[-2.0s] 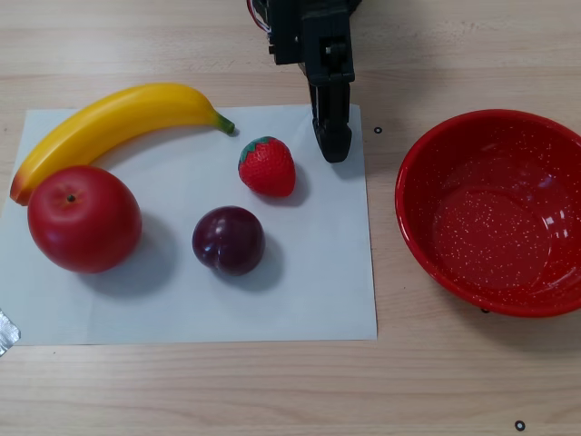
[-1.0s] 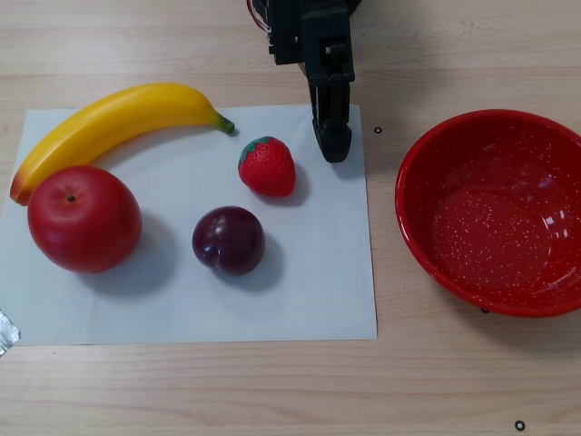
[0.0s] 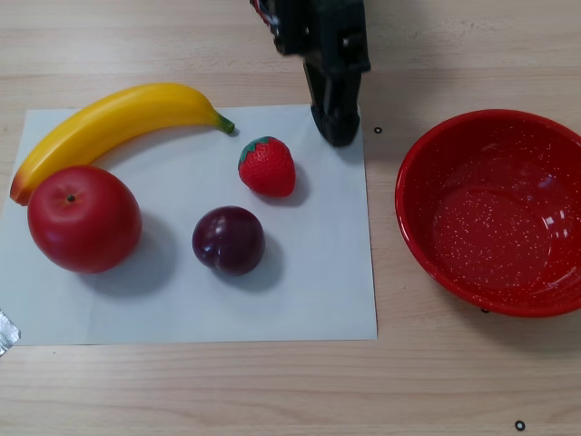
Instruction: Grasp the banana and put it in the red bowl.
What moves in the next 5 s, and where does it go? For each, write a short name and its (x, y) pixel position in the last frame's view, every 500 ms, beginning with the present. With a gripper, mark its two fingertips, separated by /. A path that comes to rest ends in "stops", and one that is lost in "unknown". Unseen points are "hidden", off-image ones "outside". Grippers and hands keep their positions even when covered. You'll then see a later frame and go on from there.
yellow banana: (113, 126) (113, 126) (113, 126) (113, 126) (113, 126) (113, 126) (106, 121) (96, 112) (79, 95) (50, 54) (82, 51)
black robot gripper: (342, 144)/(335, 138) (299, 79)/(296, 73) (222, 55)/(225, 48) (126, 54)/(130, 45) (119, 91)/(108, 26) (130, 131)/(113, 48) (126, 143)/(109, 65) (111, 137)/(98, 69) (92, 124)/(82, 65) (64, 86)/(54, 34) (109, 83)/(90, 29)

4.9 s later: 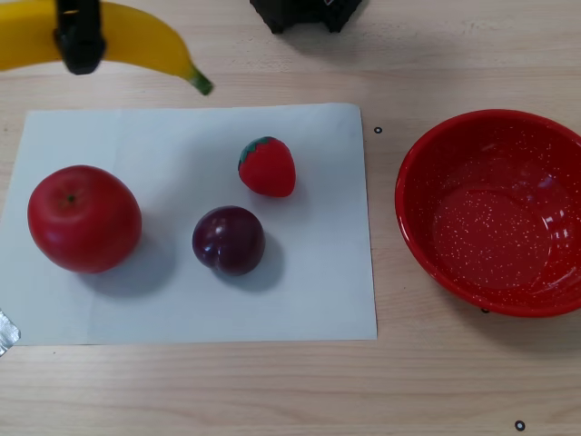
yellow banana: (60, 39) (171, 96) (419, 55) (514, 62) (508, 115) (517, 167) (533, 192) (527, 181) stops
black robot gripper: (83, 73)/(69, 23) (216, 124)/(174, 56) (458, 74)/(374, 20) (556, 78)/(478, 42) (545, 131)/(476, 93) (543, 166)/(468, 124) (526, 150)/(456, 115) (471, 102)/(444, 89) (404, 134)/(385, 123) (338, 167)/(327, 156) (337, 175)/(328, 162)

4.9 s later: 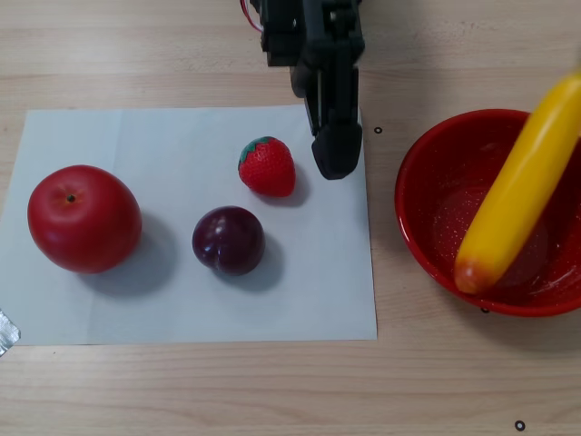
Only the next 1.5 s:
black robot gripper: (338, 177)/(329, 163) (332, 167)/(327, 158) (332, 162)/(328, 156) (332, 162)/(328, 155)

